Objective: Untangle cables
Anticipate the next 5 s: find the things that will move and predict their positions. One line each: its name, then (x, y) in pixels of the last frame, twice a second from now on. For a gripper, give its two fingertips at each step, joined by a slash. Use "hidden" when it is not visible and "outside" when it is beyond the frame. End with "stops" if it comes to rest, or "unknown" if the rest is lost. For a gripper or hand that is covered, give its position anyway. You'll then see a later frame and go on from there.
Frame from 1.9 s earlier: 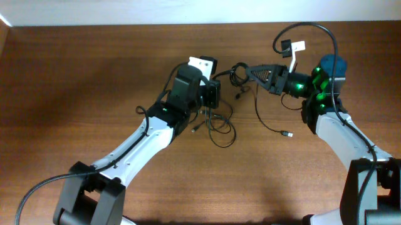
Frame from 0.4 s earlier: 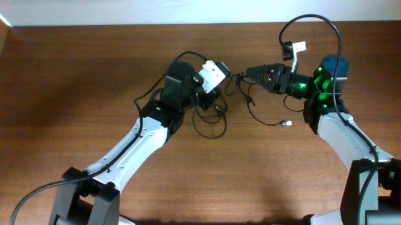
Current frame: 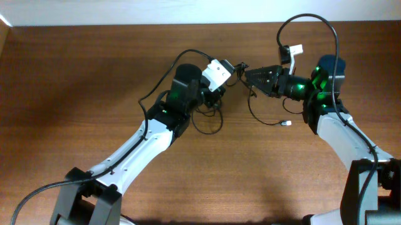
robot's left gripper: (221, 72)/(221, 72) (229, 76)/(229, 76) (230, 77)/(230, 77) (228, 80)/(228, 80) (213, 69)/(213, 69) (228, 70)/(228, 70) (237, 75)/(237, 75) (232, 72)/(232, 72) stops
robot's right gripper: (246, 74)/(247, 78) (241, 74)/(242, 80) (241, 76)/(241, 77) stops

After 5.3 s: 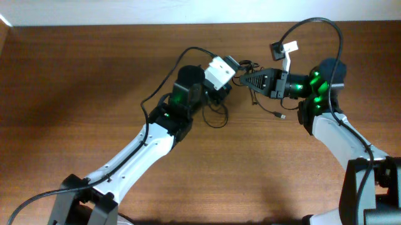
tangled black cables: (232, 88) (227, 97) (223, 100) (223, 93) (224, 88) (224, 86) (222, 86) (221, 86) (222, 84) stops
robot's left gripper: (229, 67)/(229, 67) (212, 82)/(212, 82) (207, 74)/(207, 74) (216, 69)/(216, 69) (221, 63)/(221, 63) (219, 62)/(219, 62) (215, 61)/(215, 61) (211, 62)/(211, 62) (214, 55)/(214, 55) (219, 56)/(219, 56) (218, 60)/(218, 60)
robot's right gripper: (240, 79)/(240, 79) (244, 85)/(244, 85) (244, 87)/(240, 78) (242, 65)/(243, 74) (237, 71)/(238, 75) (236, 74)/(236, 74) (236, 72)/(236, 72) (239, 92)/(234, 77) (237, 65)/(238, 70) (238, 66)/(238, 66) (239, 68)/(239, 68)

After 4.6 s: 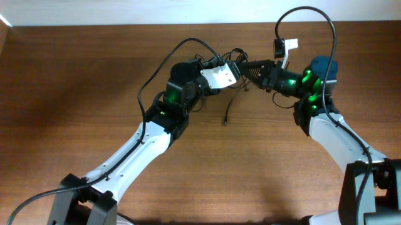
tangled black cables: (222, 80) (220, 84) (204, 91) (192, 99) (201, 96) (209, 93) (211, 91) (212, 89) (201, 88) (191, 80) (199, 78)
robot's left gripper: (219, 56)/(219, 56) (215, 60)/(215, 60) (183, 67)/(183, 67) (147, 77)/(147, 77) (202, 69)/(202, 69) (208, 68)/(208, 68) (214, 72)/(214, 72) (212, 74)/(212, 74) (197, 67)/(197, 67) (158, 58)/(158, 58) (192, 58)/(192, 58)
robot's right gripper: (238, 66)/(238, 66) (238, 73)/(238, 73) (238, 93)/(238, 93) (238, 99)/(235, 87) (235, 72)/(234, 74) (227, 77)/(229, 86) (230, 77)/(230, 78) (230, 75)/(230, 75) (231, 87)/(231, 86) (231, 91)/(230, 89) (228, 76)/(227, 75)

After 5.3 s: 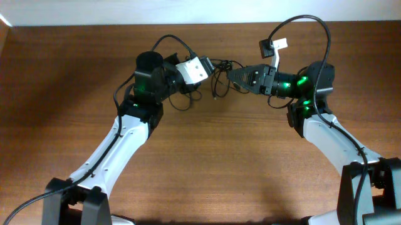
tangled black cables: (206, 81) (205, 83) (208, 80) (215, 80) (218, 80) (201, 79) (202, 83) (207, 85) (207, 83) stops
robot's left gripper: (204, 57)/(204, 57) (206, 56)/(206, 56) (209, 58)/(209, 58) (217, 62)/(217, 62) (211, 64)/(211, 64) (184, 55)/(184, 55) (201, 57)/(201, 57) (213, 61)/(213, 61) (204, 55)/(204, 55) (209, 57)/(209, 57) (212, 55)/(212, 55)
robot's right gripper: (228, 74)/(227, 75) (218, 75)/(218, 77) (221, 66)/(221, 69) (221, 66)/(221, 66) (218, 69)/(219, 69) (217, 71)/(218, 71) (217, 69)/(217, 76) (217, 75)/(217, 75) (216, 79)/(216, 79) (218, 66)/(218, 73) (219, 67)/(218, 73)

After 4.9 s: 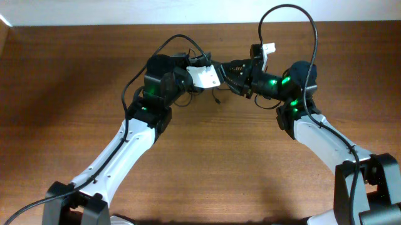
tangled black cables: (206, 81) (208, 81) (210, 81) (210, 81) (214, 81) (212, 82) (205, 81) (192, 76) (192, 81) (194, 86) (200, 90)
robot's left gripper: (209, 54)/(209, 54) (213, 56)/(213, 56) (210, 58)/(210, 58) (206, 59)/(206, 59) (214, 64)/(214, 64) (212, 66)/(212, 66) (204, 57)/(204, 57) (173, 44)/(173, 44) (163, 48)/(163, 48) (189, 58)/(189, 58) (197, 65)/(197, 65)
robot's right gripper: (218, 67)/(218, 73) (219, 64)/(218, 73) (217, 64)/(216, 76) (213, 68)/(213, 77) (217, 72)/(217, 77) (217, 74)/(217, 74) (216, 74)/(216, 74) (215, 102)/(215, 102) (215, 97)/(213, 87) (213, 86)/(220, 67) (217, 74)/(217, 74)

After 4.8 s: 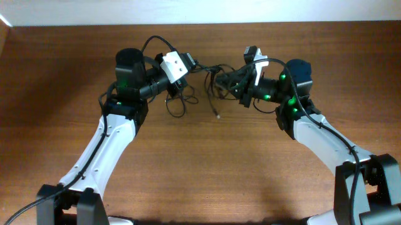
tangled black cables: (197, 88) (204, 93) (204, 93) (204, 88) (210, 87) (214, 84) (219, 82) (224, 88) (204, 92) (205, 75) (206, 72)
robot's left gripper: (197, 62)/(197, 62) (196, 79)/(196, 79) (196, 88)/(196, 88) (190, 89)/(190, 89) (197, 84)/(197, 84) (201, 97)/(201, 97) (207, 80)/(207, 80) (208, 104)/(208, 104) (188, 83)/(188, 83) (190, 62)/(190, 62) (191, 62)/(191, 62)
robot's right gripper: (217, 78)/(217, 78) (222, 66)/(222, 66) (228, 59)/(228, 59) (240, 32)/(240, 32) (234, 33)/(234, 33) (241, 31)/(241, 31) (247, 28)/(247, 28) (244, 28)/(245, 28) (251, 29)/(256, 35) (232, 57)/(236, 65) (227, 80)/(227, 84)

